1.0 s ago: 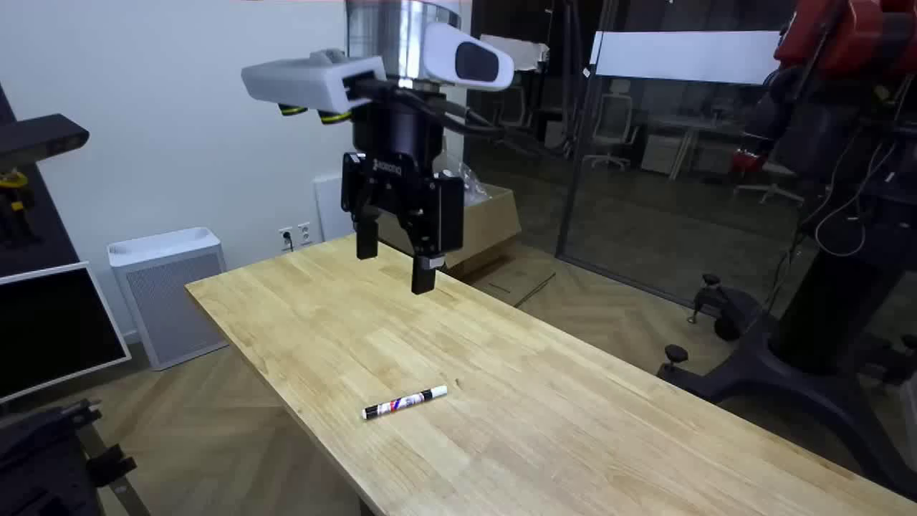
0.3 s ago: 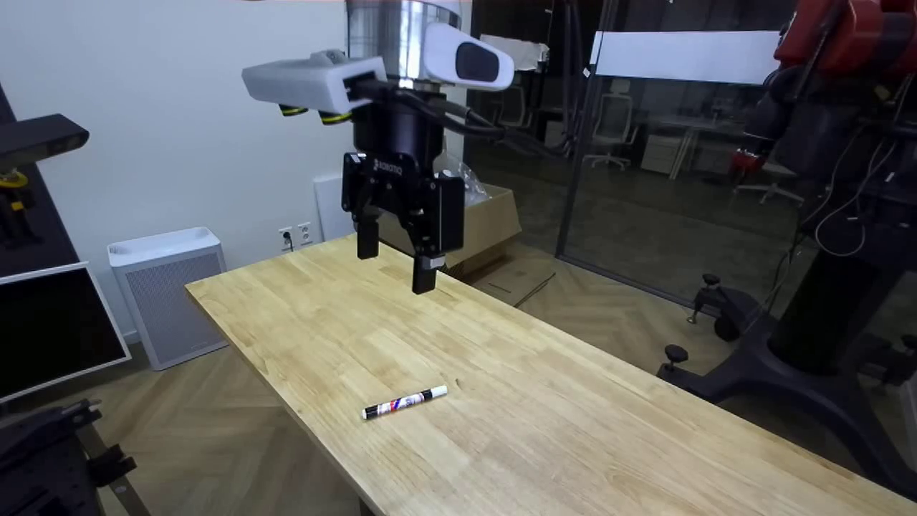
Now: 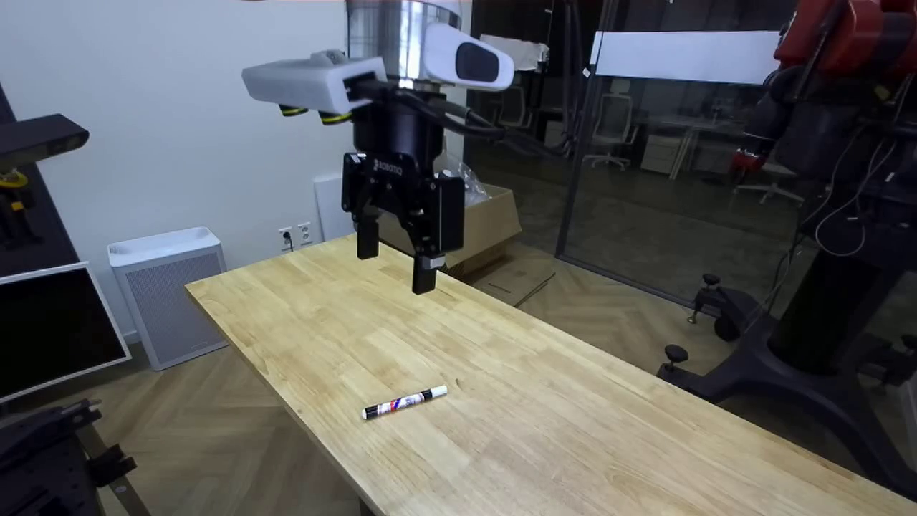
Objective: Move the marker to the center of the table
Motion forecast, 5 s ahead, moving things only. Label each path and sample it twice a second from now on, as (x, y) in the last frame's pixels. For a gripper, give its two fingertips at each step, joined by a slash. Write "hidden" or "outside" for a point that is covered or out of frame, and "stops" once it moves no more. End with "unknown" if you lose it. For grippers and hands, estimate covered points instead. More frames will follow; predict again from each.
black and white marker: (404, 403) (404, 403) (404, 403) (404, 403) (404, 403) (404, 403) (404, 403) (403, 399) (402, 396) (413, 407) (451, 390)
gripper: (424, 288)/(372, 258) (471, 284)/(427, 254) (435, 337)/(407, 301) (433, 355)/(408, 321) (426, 367)/(400, 333) (415, 399)/(391, 365) (418, 410)/(396, 379) (416, 401)/(406, 386) (414, 393)/(410, 387) (424, 405)/(417, 401) (466, 379)/(457, 378)

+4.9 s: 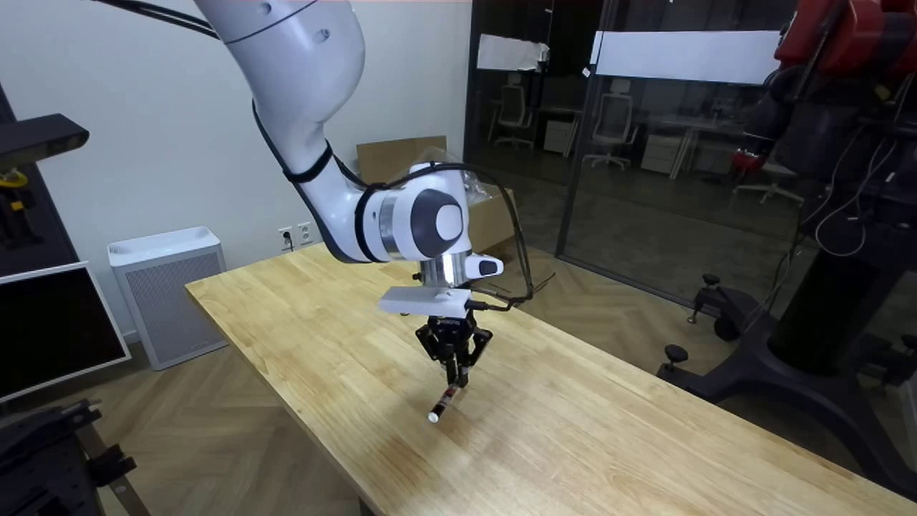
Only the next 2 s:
black and white marker: (450, 393) (457, 371) (446, 371) stops
gripper: (461, 385)/(453, 384) (473, 360)/(465, 357) (456, 365)/(449, 361) (460, 364)/(442, 356) (461, 353)/(427, 336)

